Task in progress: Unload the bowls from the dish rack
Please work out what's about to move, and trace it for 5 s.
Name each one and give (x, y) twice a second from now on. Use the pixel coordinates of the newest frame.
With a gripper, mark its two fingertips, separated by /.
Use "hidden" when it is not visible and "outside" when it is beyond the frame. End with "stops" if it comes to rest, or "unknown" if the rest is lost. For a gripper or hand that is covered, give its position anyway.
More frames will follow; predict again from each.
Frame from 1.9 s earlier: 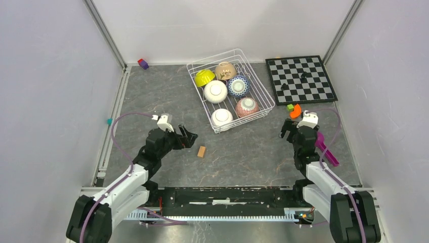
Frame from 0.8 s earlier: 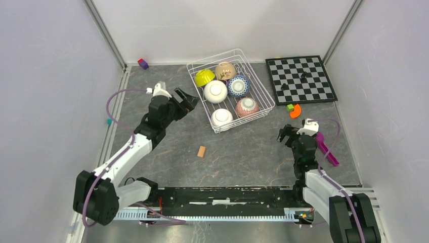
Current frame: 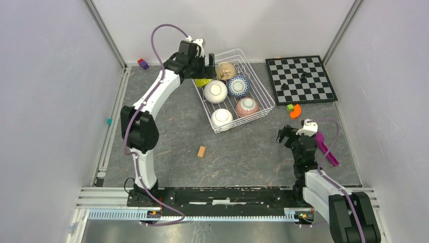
yellow-green bowl: (204, 78) (204, 78) (204, 78) (204, 78) (205, 78) (209, 77) hidden hidden (208, 65) (207, 58) (200, 74)
large white bowl: (215, 91) (215, 91) (215, 91) (220, 95) (227, 99) (229, 98) stops
blue patterned bowl: (238, 86) (238, 86) (238, 86) (239, 85) (242, 83) (245, 81) stops
robot's left gripper: (199, 75)/(216, 75) (191, 72)/(207, 78) (194, 74)/(207, 86) (194, 76)/(207, 87) (199, 78)/(210, 90) (201, 73)/(212, 84) (204, 69)/(213, 78) (201, 65)/(201, 65) (202, 62)/(202, 62) (198, 57)/(198, 57) (186, 75)/(186, 75)

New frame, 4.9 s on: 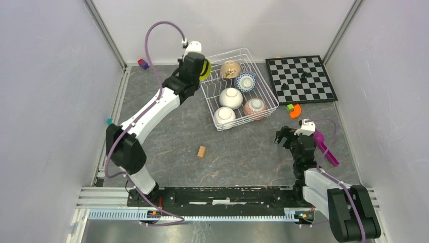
yellow-green bowl: (202, 70) (181, 108) (175, 118) (171, 124) stops
large white bowl: (231, 99) (231, 99) (231, 99) (231, 99) (231, 99) (231, 99) (231, 99) (231, 99) (231, 99) (228, 105) (225, 113)
blue patterned bowl: (246, 82) (246, 82) (246, 82) (246, 82) (246, 82) (246, 82) (246, 82) (246, 82) (246, 82) (244, 88) (242, 97)
tan bowl: (231, 70) (231, 70) (231, 70) (231, 70) (231, 70) (231, 70) (231, 70) (231, 70) (231, 70) (229, 76) (227, 83)
pink bowl: (255, 109) (255, 109) (255, 109) (255, 109) (255, 109) (255, 109) (255, 109) (255, 109) (255, 109) (253, 116) (250, 126)
small white bowl: (225, 117) (225, 117) (225, 117) (225, 117) (225, 117) (225, 117) (225, 117) (225, 117) (225, 117) (222, 124) (218, 134)
white wire dish rack: (235, 89) (235, 89) (235, 89) (235, 89) (235, 89) (235, 89) (235, 89) (235, 89) (235, 89) (233, 95) (230, 104)
robot's left gripper: (187, 70)/(187, 70) (172, 115)/(172, 115) (166, 129)/(166, 129) (164, 131)/(168, 126) (156, 131)/(163, 122) (176, 119)/(188, 109) (199, 120)/(210, 114) (209, 116)/(214, 113) (213, 113)/(213, 113) (207, 122)/(207, 122) (206, 131)/(206, 131)
robot's right gripper: (277, 131)/(295, 134) (278, 130)/(295, 133) (278, 130)/(295, 134) (278, 130)/(295, 133) (278, 130)/(295, 133) (278, 130)/(295, 133) (278, 130)/(295, 133) (278, 130)/(295, 133) (278, 130)/(295, 133) (281, 128)/(299, 132) (271, 107)/(287, 106)

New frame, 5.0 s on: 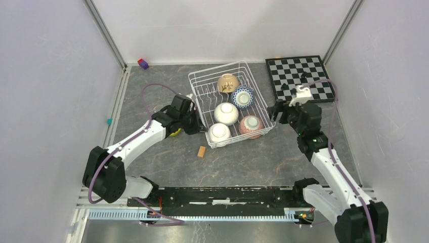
robot's left gripper: (207, 131)/(207, 131) (208, 132)/(214, 132) (200, 126)/(208, 125) (196, 127)/(207, 125) (203, 111)/(211, 110) (209, 107)/(221, 105) (215, 107)/(224, 106) (215, 111)/(226, 109) (219, 109)/(220, 108) (219, 109)/(219, 109) (216, 109)/(216, 109)
robot's right gripper: (268, 108)/(283, 106) (240, 113)/(257, 107) (236, 110)/(252, 111) (230, 110)/(246, 113) (226, 110)/(240, 113) (226, 110)/(238, 113) (232, 108)/(246, 111) (228, 110)/(243, 112) (227, 106)/(240, 109) stops

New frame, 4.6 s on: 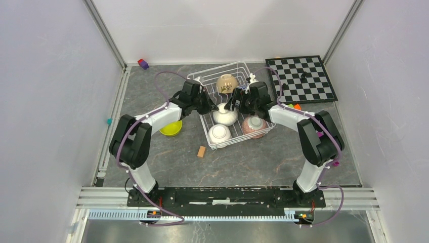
large white bowl: (225, 114) (224, 113) (223, 113) (221, 112) (219, 112) (217, 112) (217, 112) (218, 112) (219, 111) hidden (281, 100)
robot's left gripper: (217, 109)/(217, 109) (215, 110)/(215, 110) (212, 111)/(212, 111) (210, 112)/(210, 112) (208, 114)/(208, 114) (205, 114)/(205, 113) (198, 108)/(199, 107) (182, 107)/(186, 106) (175, 114)/(180, 113) (171, 116)/(178, 115) (171, 118)/(178, 117)
robot's right gripper: (226, 107)/(241, 109) (224, 108)/(237, 110) (219, 109)/(231, 111) (218, 108)/(226, 110) (215, 107)/(218, 108) (215, 107)/(217, 108) (208, 108)/(215, 105) (209, 118)/(215, 113) (210, 118)/(210, 118) (221, 101)/(221, 101) (262, 103)/(262, 103)

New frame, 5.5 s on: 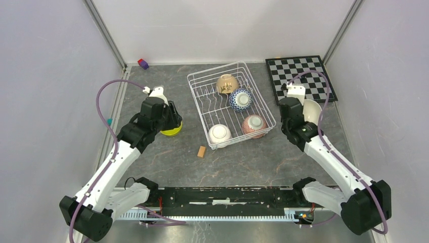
large white bowl: (308, 113) (303, 123) (298, 131) (297, 129) (297, 129) hidden (297, 129) stops
robot's left gripper: (173, 119)/(181, 118) (172, 120)/(181, 119) (173, 120)/(182, 119) (174, 121)/(183, 119) (182, 122)/(195, 122) (203, 116)/(216, 115) (222, 113)/(237, 108) (229, 110)/(242, 103) (231, 105)/(244, 99) (232, 104)/(245, 98) (229, 106)/(242, 99)
robot's right gripper: (292, 111)/(292, 111) (290, 121)/(290, 121) (287, 127)/(287, 127) (285, 125)/(294, 127) (275, 109)/(290, 109) (250, 111)/(266, 105) (254, 111)/(271, 105) (264, 111)/(283, 106) stops

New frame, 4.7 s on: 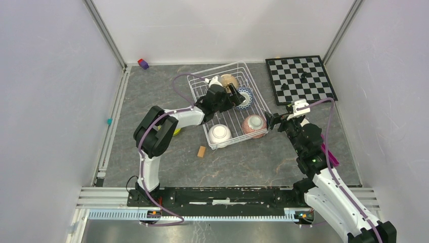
blue patterned bowl: (243, 98) (241, 99) (242, 98) (243, 98) (243, 97) (236, 97) (227, 101) hidden hidden hidden (243, 108)
robot's left gripper: (231, 104)/(244, 98) (230, 105)/(243, 99) (232, 103)/(242, 97) (233, 102)/(242, 98) (234, 99)/(242, 95) (223, 99)/(234, 96) (213, 104)/(227, 106) (219, 99)/(232, 104) (226, 101)/(241, 110) (230, 106)/(244, 115) (220, 107)/(233, 111)

